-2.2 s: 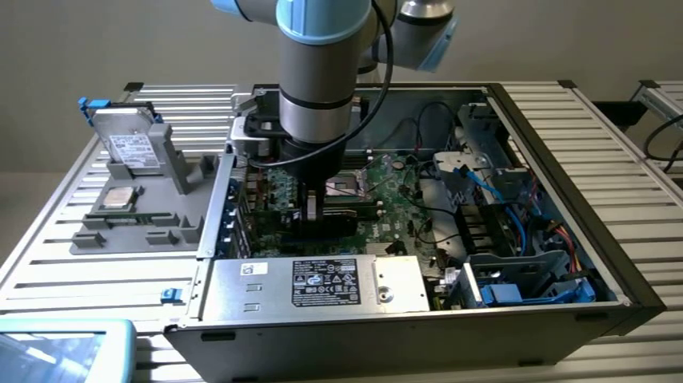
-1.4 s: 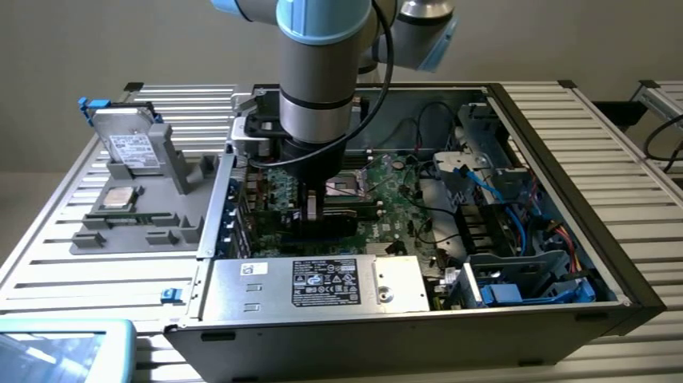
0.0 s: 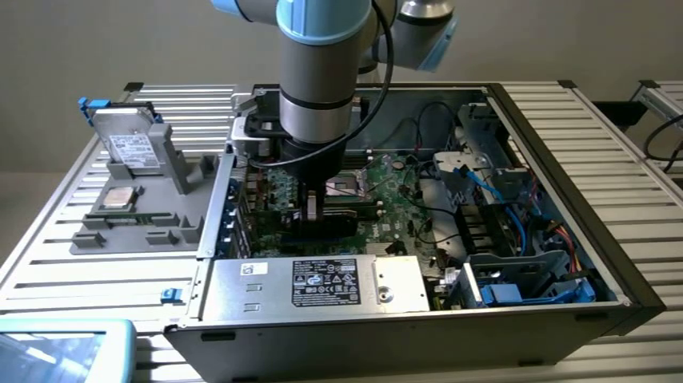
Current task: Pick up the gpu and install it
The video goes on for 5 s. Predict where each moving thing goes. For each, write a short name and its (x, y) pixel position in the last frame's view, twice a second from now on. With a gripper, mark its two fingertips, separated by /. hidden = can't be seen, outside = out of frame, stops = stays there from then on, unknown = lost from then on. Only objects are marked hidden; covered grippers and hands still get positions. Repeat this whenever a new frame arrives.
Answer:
gripper: (307, 221)/(307, 231) (307, 221)/(307, 231) (307, 221)/(307, 231) (307, 217)/(308, 234) (307, 212)/(308, 229) (308, 205)/(308, 222) (308, 198)/(309, 215) stops

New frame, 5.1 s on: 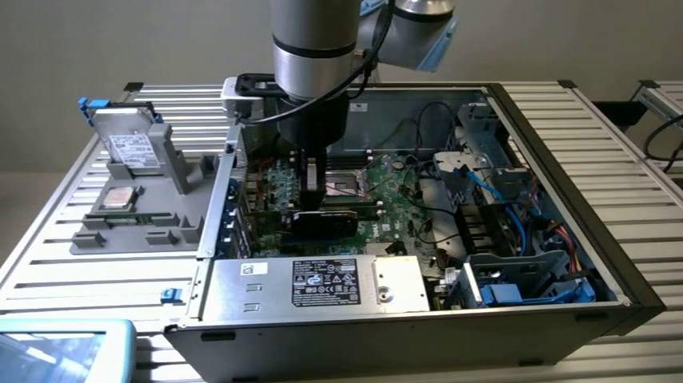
gripper: (309, 197)/(309, 209) (309, 202)/(309, 203) (309, 203)/(309, 204) (305, 203)/(305, 204) (299, 204)/(299, 205) stops

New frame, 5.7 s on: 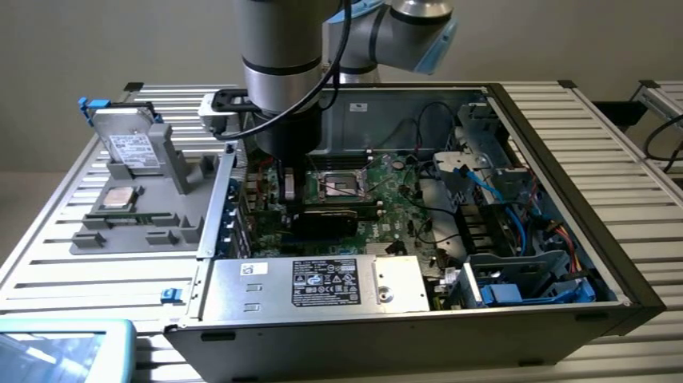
gripper: (295, 209)/(295, 210) (295, 209)/(295, 210) (294, 209)/(294, 210) (294, 210)/(294, 211) (294, 211)/(294, 212) (294, 204)/(294, 205) (306, 202)/(306, 203) (311, 206)/(311, 207) stops

